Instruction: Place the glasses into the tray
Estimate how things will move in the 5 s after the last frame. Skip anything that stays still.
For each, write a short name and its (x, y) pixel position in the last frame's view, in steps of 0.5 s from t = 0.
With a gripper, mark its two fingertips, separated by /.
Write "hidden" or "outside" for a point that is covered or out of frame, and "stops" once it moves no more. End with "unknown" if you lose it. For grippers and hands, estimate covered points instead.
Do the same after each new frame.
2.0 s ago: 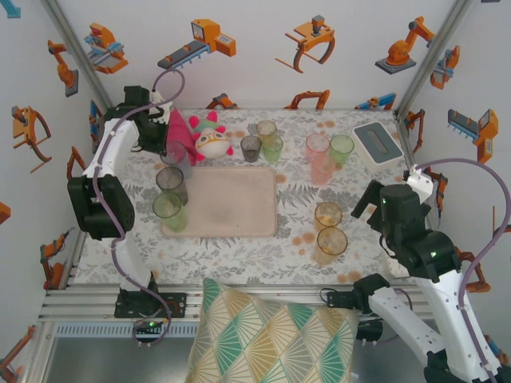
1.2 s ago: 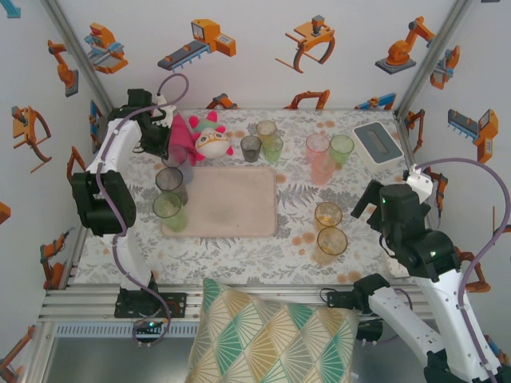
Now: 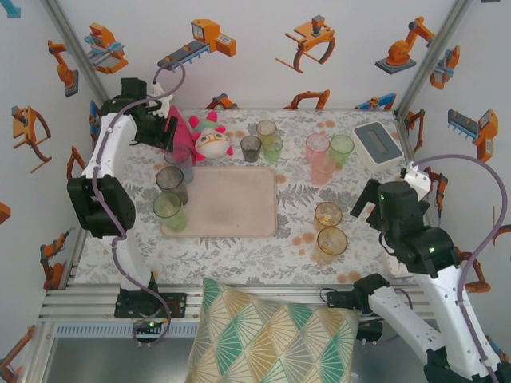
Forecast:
robot's left gripper: (159, 133)/(175, 137) (158, 110)/(186, 125) (174, 118)/(201, 133) (177, 116)/(203, 130) stops
robot's right gripper: (368, 191)/(401, 206) (350, 193)/(383, 202) (349, 216)/(373, 222) (346, 227)/(367, 234) (346, 234)/(362, 239) (345, 232)/(357, 236) (346, 229)/(357, 232) (345, 227)/(354, 230) (346, 226)/(351, 228) stops

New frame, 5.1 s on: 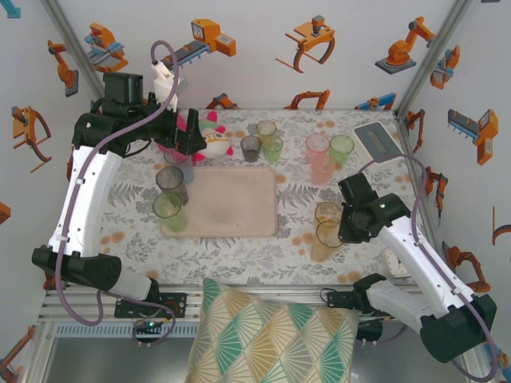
tall amber glass: (327, 240) (329, 241) (326, 235) (304, 216) (265, 199) (230, 200) (209, 206) (203, 210) (201, 212) stops
robot's left gripper: (181, 117)/(207, 130) (178, 117)/(205, 129) (165, 108)/(195, 120) (159, 106)/(189, 116) (149, 105)/(181, 114) (138, 107)/(171, 114) stops
robot's right gripper: (347, 227)/(348, 228) (349, 228)/(349, 228) (347, 221)/(347, 221) (326, 199)/(326, 199) (279, 178)/(279, 178) (239, 180)/(239, 180) (217, 185)/(217, 185) (212, 190)/(212, 190) (208, 192)/(208, 192) (204, 192)/(208, 190) (201, 192)/(209, 188)

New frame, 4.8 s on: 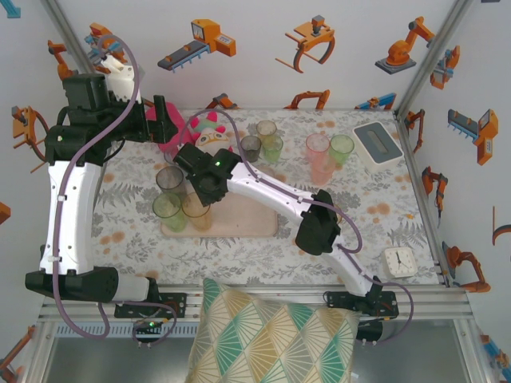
robot's left gripper: (142, 109)/(173, 113) (139, 105)/(171, 110) (135, 104)/(168, 109) (132, 107)/(166, 115) (150, 131)/(177, 145) (161, 134)/(186, 146) (170, 137)/(182, 143) (170, 132)/(180, 137) (164, 130)/(188, 140) stops
robot's right gripper: (202, 192)/(208, 189) (199, 192)/(210, 187) (197, 187)/(210, 181) (234, 168)/(252, 161) (312, 184)/(347, 186) (348, 188)/(378, 197) (336, 188)/(359, 191) (345, 197)/(356, 199) (340, 201)/(361, 206) (341, 202)/(357, 206) (341, 203)/(353, 207)

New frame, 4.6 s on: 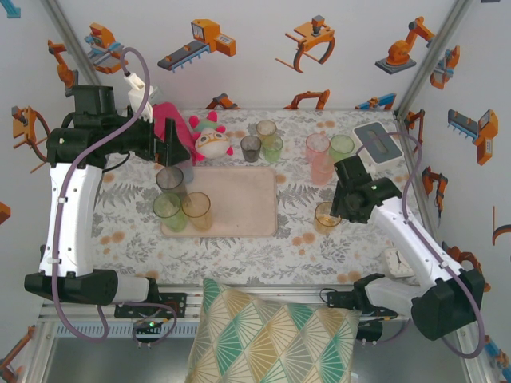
short amber glass: (327, 218) (327, 218) (327, 218) (327, 218) (327, 218) (327, 218) (327, 218) (327, 211) (324, 201) (314, 187) (280, 176)
robot's right gripper: (342, 203)/(357, 207) (339, 203)/(352, 206) (339, 207)/(350, 209) (340, 208)/(348, 210) (340, 208)/(346, 210) (342, 210)/(344, 210) (344, 210)/(344, 210) (344, 202)/(344, 202) (343, 192)/(343, 192) (332, 179)/(332, 179) (296, 163)/(296, 163)

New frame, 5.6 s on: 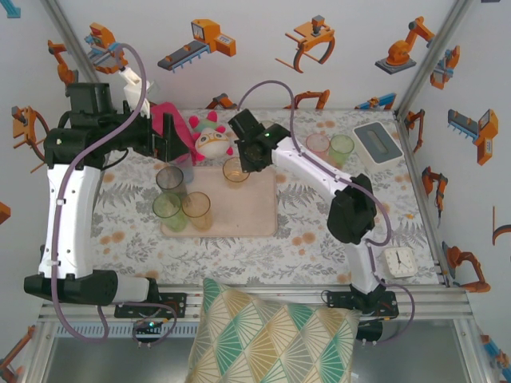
short amber glass: (236, 172) (218, 180) (211, 185) (208, 187) (205, 189) stops
robot's right gripper: (248, 159)/(248, 159) (226, 167)/(226, 167) (222, 169)/(222, 169) (217, 173)/(217, 173) (214, 174)/(214, 174) (213, 177)/(213, 177) (208, 176)/(212, 175) (205, 175)/(213, 173) (205, 175)/(215, 171) (205, 168)/(216, 163) (242, 140)/(254, 137)

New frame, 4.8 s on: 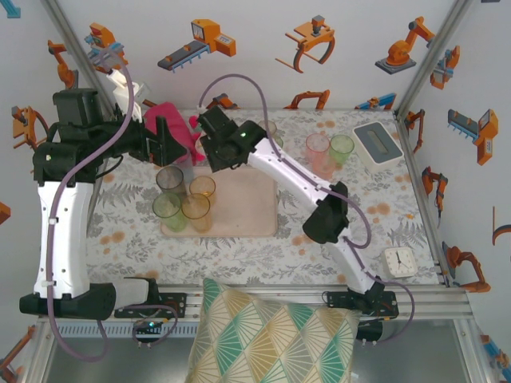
robot's left gripper: (156, 124)/(182, 134) (170, 136)/(194, 155) (174, 139)/(197, 160) stops
robot's right gripper: (212, 155)/(224, 151) (302, 142)/(315, 142) (338, 150)/(351, 153) (334, 146)/(346, 149) (335, 151)/(346, 153) (333, 156)/(343, 158) (335, 155)/(342, 157) (335, 158)/(341, 159) (336, 160)/(338, 160) (337, 162)/(339, 162) (340, 163)/(341, 163)

